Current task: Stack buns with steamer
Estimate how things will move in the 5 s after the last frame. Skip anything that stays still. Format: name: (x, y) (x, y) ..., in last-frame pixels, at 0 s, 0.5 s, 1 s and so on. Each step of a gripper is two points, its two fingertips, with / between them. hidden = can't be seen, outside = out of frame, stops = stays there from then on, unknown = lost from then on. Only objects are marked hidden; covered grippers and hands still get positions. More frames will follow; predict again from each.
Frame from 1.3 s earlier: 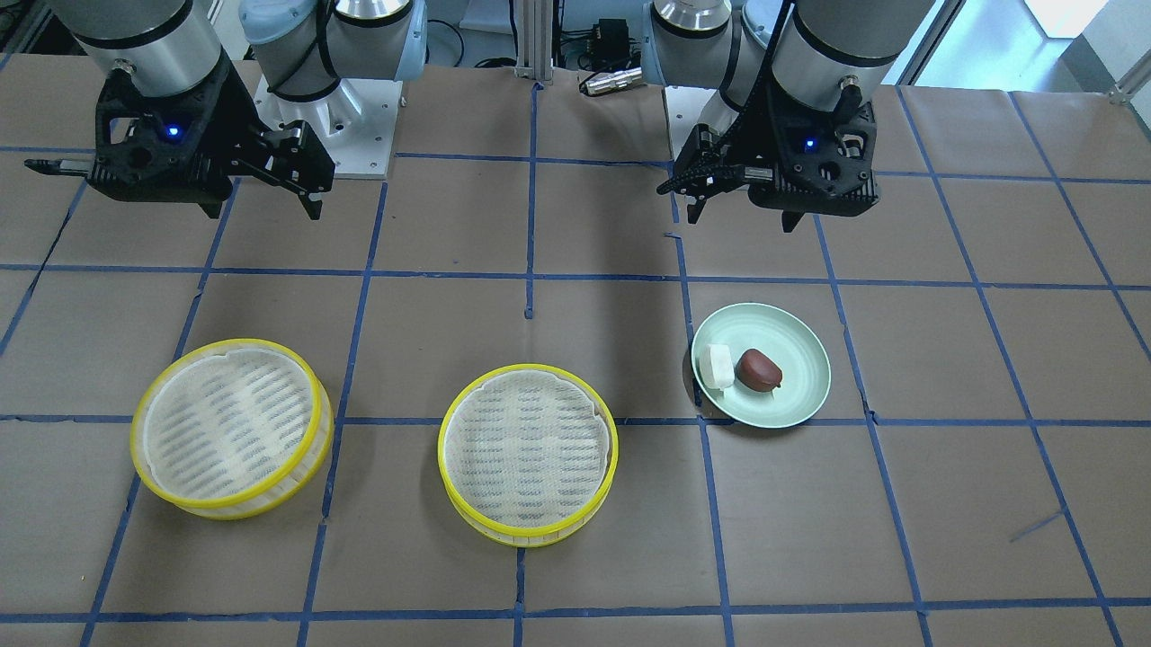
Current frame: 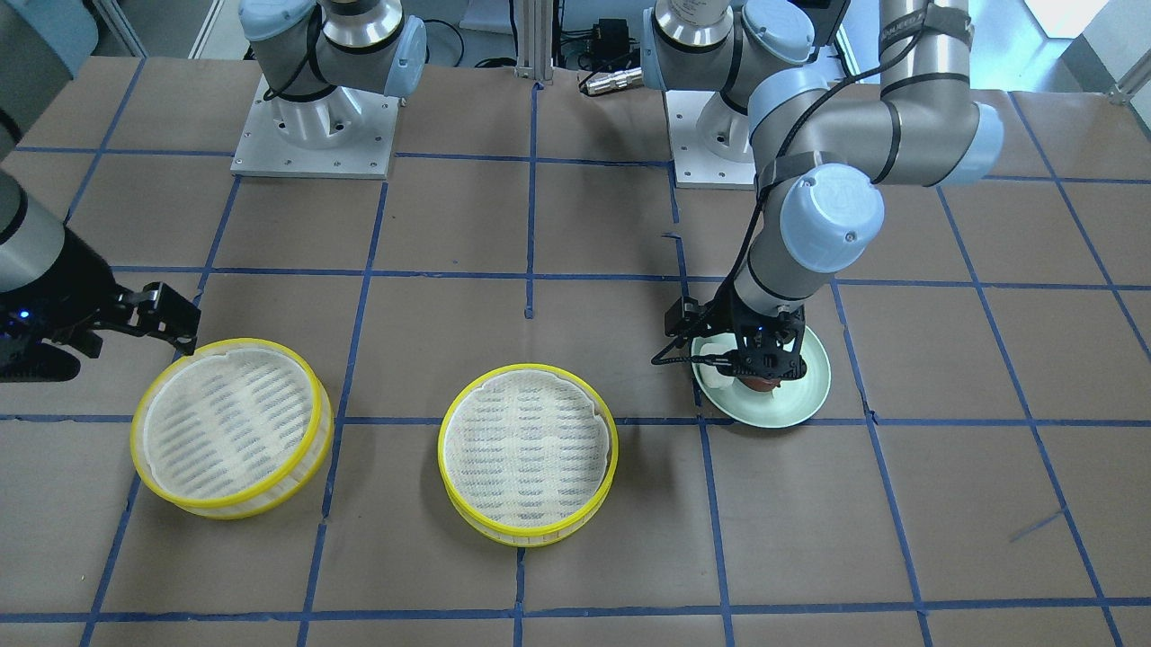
yellow-rimmed steamer tray: (232, 428) (232, 428) (232, 428) (232, 428) (232, 428) (222, 432) (234, 437) (308, 438) (382, 438) (447, 439) (499, 439)
white bun: (718, 367) hidden hidden hidden (718, 358) (653, 376) (588, 394) hidden hidden hidden hidden
robot's left gripper: (747, 345)/(682, 341) (737, 375)/(678, 372) (736, 377)/(697, 376) (726, 375)/(713, 375) (742, 371)/(739, 372) (671, 383)/(669, 384) (597, 407)/(587, 412) (626, 401)/(580, 417) (742, 390)/(682, 397) (798, 374)/(740, 377) (779, 375)/(755, 377)
robot's right gripper: (193, 347)/(106, 348) (162, 409)/(83, 413) (174, 418)/(100, 422) (182, 422)/(115, 425) (169, 421)/(129, 422) (140, 428)/(133, 428) (124, 429)/(118, 429) (134, 424)/(127, 423) (255, 406)/(249, 405) (378, 399)/(372, 397) (429, 401)/(424, 399)

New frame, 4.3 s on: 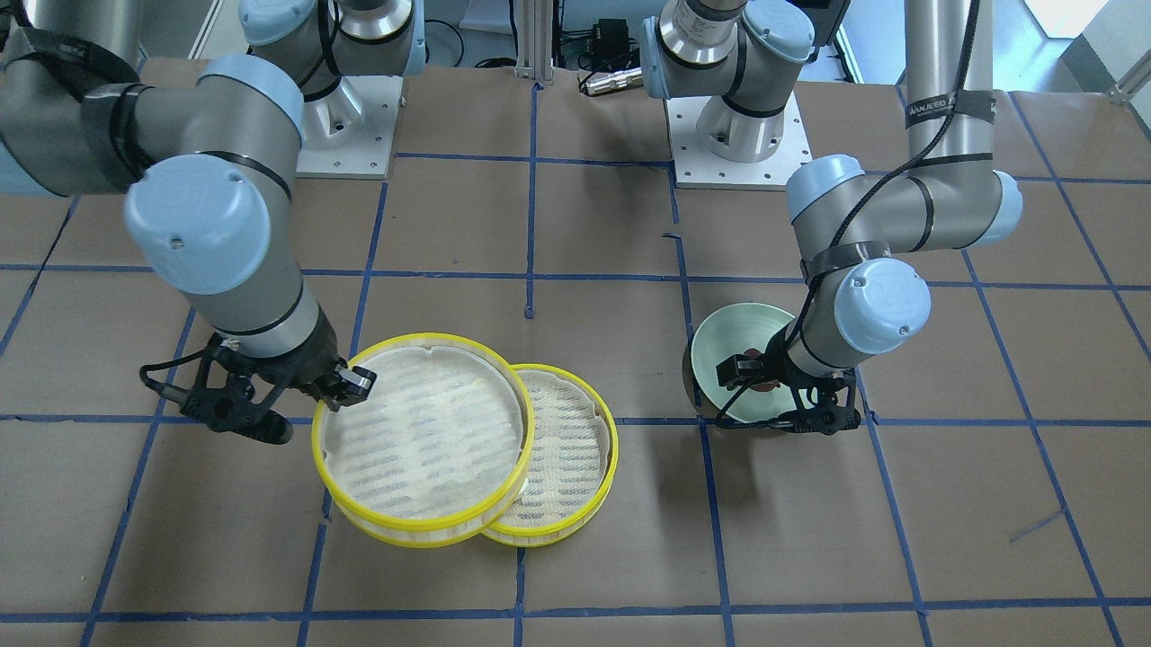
yellow-rimmed steamer tray: (424, 439) (477, 439) (529, 439) stops
brown bun: (759, 370) (764, 369) (770, 368) (715, 360) (661, 352) (605, 354) (549, 373) (493, 403) (474, 418) (483, 423) (489, 426)
robot's left gripper: (790, 378)/(730, 383) (789, 374)/(745, 377) (774, 373)/(766, 374) (731, 360)/(724, 362) (656, 354)/(652, 359) (612, 360)/(611, 366) (565, 371)/(564, 382) (577, 363)/(570, 403) (615, 367)/(596, 418) (749, 391)/(694, 410) (806, 331)/(723, 335)
robot's right gripper: (337, 401)/(331, 399) (407, 401)/(402, 398) (447, 401)/(442, 399) (451, 403)/(445, 401) (449, 401)/(443, 399) (457, 404)/(431, 394) (404, 387)/(333, 372) (317, 284)/(232, 274) (311, 233)/(219, 226) (309, 227)/(217, 220) (305, 218)/(211, 210)

